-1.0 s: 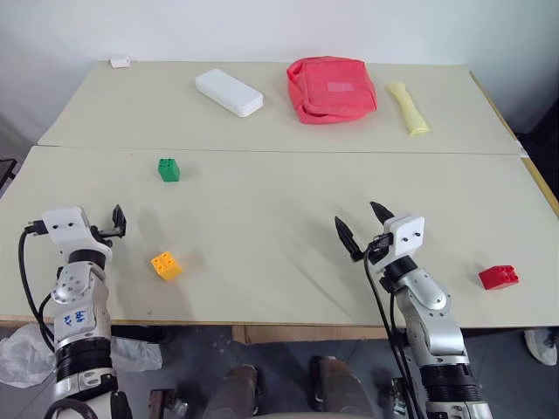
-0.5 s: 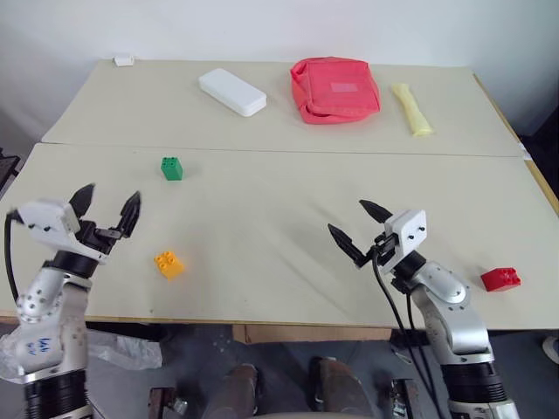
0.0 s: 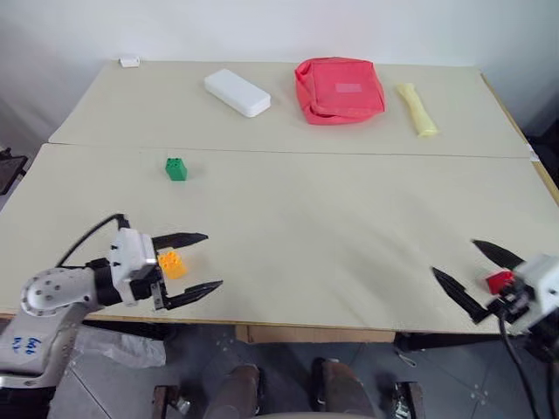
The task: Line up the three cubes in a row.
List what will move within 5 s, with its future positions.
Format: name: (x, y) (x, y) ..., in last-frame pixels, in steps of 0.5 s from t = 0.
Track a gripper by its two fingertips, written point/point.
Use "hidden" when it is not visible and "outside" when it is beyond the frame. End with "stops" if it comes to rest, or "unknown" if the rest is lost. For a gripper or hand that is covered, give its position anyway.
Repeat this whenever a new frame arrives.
red cube: (499, 278) (499, 278) (498, 276) (498, 274) (488, 261) (342, 245) (330, 254) stops
left gripper: (209, 237)/(224, 281) (258, 240)/(266, 282) (258, 235)/(266, 278) (259, 231)/(266, 274) (258, 225)/(265, 269) (242, 228)/(252, 268) (218, 230)/(231, 269) (186, 213)/(207, 248) (137, 205)/(166, 230) (109, 195)/(144, 203) (108, 176)/(144, 166)
right gripper: (431, 267)/(472, 240) (528, 296)/(557, 275) (514, 286)/(540, 271) (500, 277)/(520, 267) (480, 258)/(496, 252) (337, 250)/(341, 230) (328, 260)/(326, 240) (324, 269)/(321, 233) (332, 271)/(333, 226) (337, 256)/(350, 209) (336, 242)/(358, 195)

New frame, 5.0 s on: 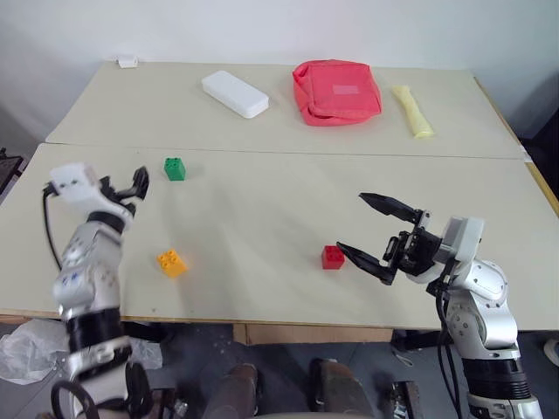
green cube: (169, 170) (169, 170) (181, 170) (222, 196) (256, 227) (291, 258) stops
left gripper: (108, 176)/(144, 166) (152, 168)/(182, 162) (167, 166)/(188, 164) (218, 182)/(224, 204) (255, 213)/(259, 234) (293, 245)/(293, 264) (291, 233)/(287, 269) (198, 196)/(210, 236) (98, 282)/(128, 301) (139, 257)/(165, 277) (175, 250)/(189, 266)
right gripper: (336, 242)/(358, 195) (327, 256)/(346, 207) (331, 271)/(350, 223) (371, 257)/(397, 214) (375, 279)/(397, 234) (379, 302)/(396, 255) (378, 296)/(392, 248) (363, 295)/(369, 246) (332, 304)/(334, 244) (329, 298)/(331, 240) (337, 298)/(343, 242)

